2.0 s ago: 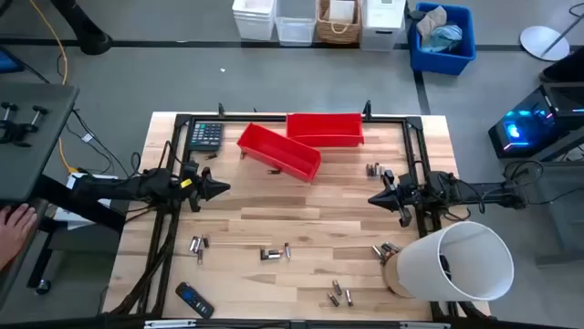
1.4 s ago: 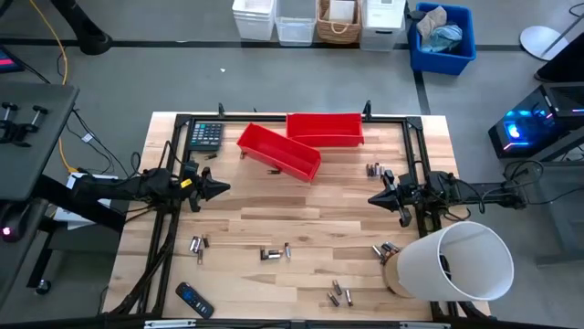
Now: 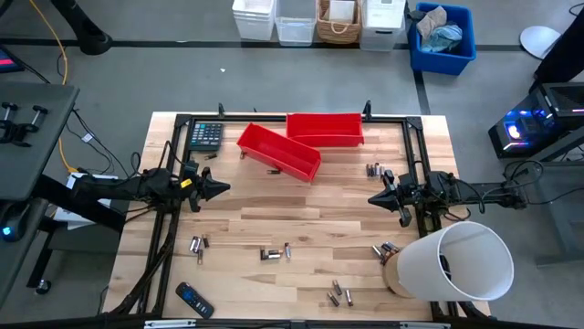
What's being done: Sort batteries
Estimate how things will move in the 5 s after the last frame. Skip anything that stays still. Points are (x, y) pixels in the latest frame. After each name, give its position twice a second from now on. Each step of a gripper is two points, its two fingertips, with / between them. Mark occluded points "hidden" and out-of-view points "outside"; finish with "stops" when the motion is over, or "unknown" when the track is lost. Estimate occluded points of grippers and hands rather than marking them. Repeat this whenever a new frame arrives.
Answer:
robot's left gripper: (230, 187)/(230, 187) (230, 187)/(230, 187) (230, 183)/(230, 183) (228, 197)/(228, 198) (198, 250)/(193, 256) (209, 239)/(205, 246) (208, 239)/(206, 244) (253, 217)/(253, 219) (279, 143)/(280, 145) (277, 140)/(280, 151) (260, 178)/(263, 188)

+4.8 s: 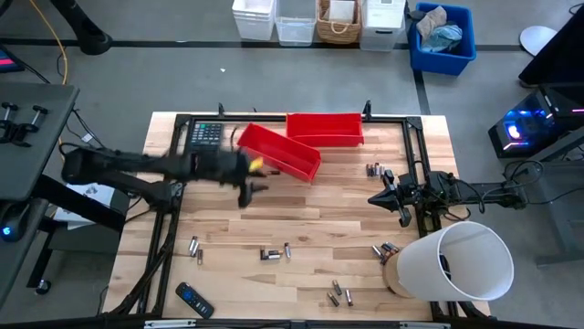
black battery: (274, 172) (274, 172) hidden hidden hidden hidden (262, 145) stops
robot's left gripper: (266, 177)/(268, 187) (265, 172)/(269, 181) (270, 171)/(275, 179) (270, 175)/(274, 181) (279, 191)/(279, 193) (256, 147)/(260, 151) (220, 135)/(229, 143) (205, 154)/(213, 161) (213, 152)/(218, 162) (211, 155)/(215, 164) (209, 157)/(213, 167)

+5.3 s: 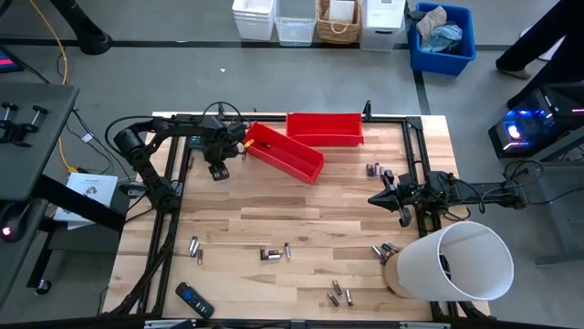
black battery: (377, 168) (377, 168) (377, 168) (377, 164) (378, 153) (391, 144) (399, 136) stops
robot's left gripper: (211, 164)/(214, 172) (211, 175)/(212, 176) (236, 159)/(237, 159) (266, 134)/(269, 137) (262, 132)/(267, 139) (268, 142)/(272, 149) (248, 239)/(244, 248) (267, 247)/(260, 253) (266, 250)/(258, 255) (253, 245)/(252, 247) (278, 155)/(278, 157)

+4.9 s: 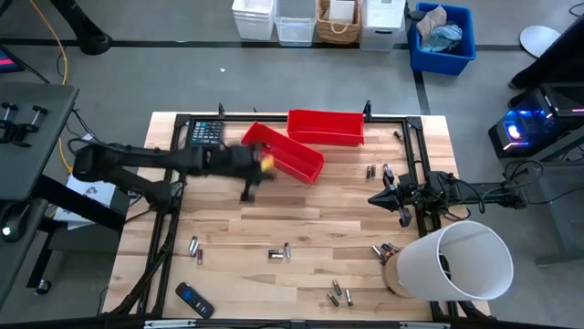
black battery: (333, 299) (333, 299) (333, 299) (333, 299) (333, 299) (332, 296) (329, 291) (327, 285) stops
robot's left gripper: (274, 174)/(274, 176) (279, 148)/(280, 156) (288, 177)/(287, 187) (329, 240)/(325, 251) (335, 287)/(328, 297) (334, 292)/(327, 301) (334, 296)/(330, 300) (324, 262)/(324, 262) (313, 229)/(312, 231) (332, 282)/(322, 289) (331, 278)/(321, 285)

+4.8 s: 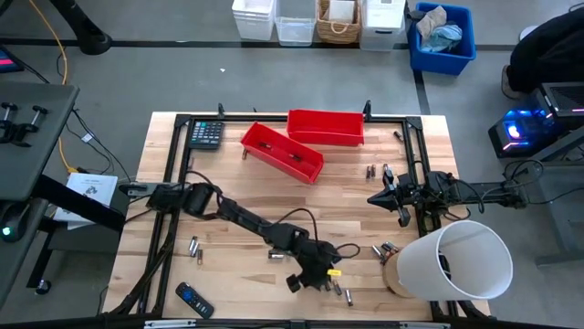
black battery: (326, 283) (324, 283) (323, 282) hidden hidden (308, 165) stops
robot's left gripper: (331, 282)/(321, 289) (325, 284)/(320, 288) (314, 255)/(312, 256) (296, 150)/(296, 152) (284, 149)/(287, 161) (248, 168)/(250, 179) (192, 212)/(199, 219) (193, 232)/(202, 236) (188, 240)/(197, 243) (194, 240)/(197, 242) (209, 230)/(211, 231)
robot's right gripper: (368, 201)/(368, 201) (368, 202)/(368, 202) (368, 202)/(368, 202) (368, 202)/(368, 202) (368, 202)/(368, 202) (376, 173)/(376, 173) (346, 173)/(346, 173) (309, 184)/(309, 184) (309, 178)/(309, 178) stops

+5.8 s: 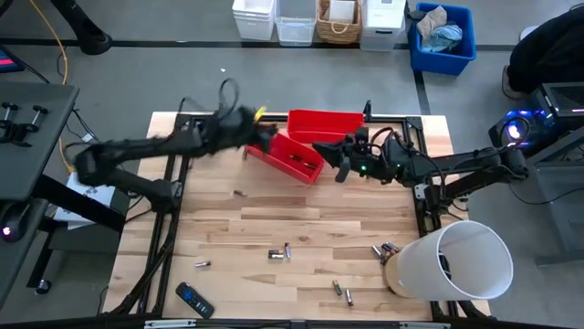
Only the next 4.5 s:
silver battery: (240, 193) (249, 171) (254, 161) stops
robot's left gripper: (276, 129)/(278, 129) (308, 108)/(311, 110) (288, 135)/(295, 144) (223, 236)/(224, 247) (200, 239)/(200, 249) (199, 233)/(201, 243) (223, 242)/(223, 243) (287, 151)/(288, 152) (310, 114)/(312, 116) (278, 121)/(285, 128)
robot's right gripper: (313, 143)/(313, 143) (316, 131)/(316, 131) (313, 135)/(313, 135) (311, 153)/(311, 153) (311, 162)/(311, 162) (312, 162)/(312, 162) (313, 166)/(313, 166) (337, 142)/(337, 142) (336, 123)/(336, 123) (333, 123)/(333, 123)

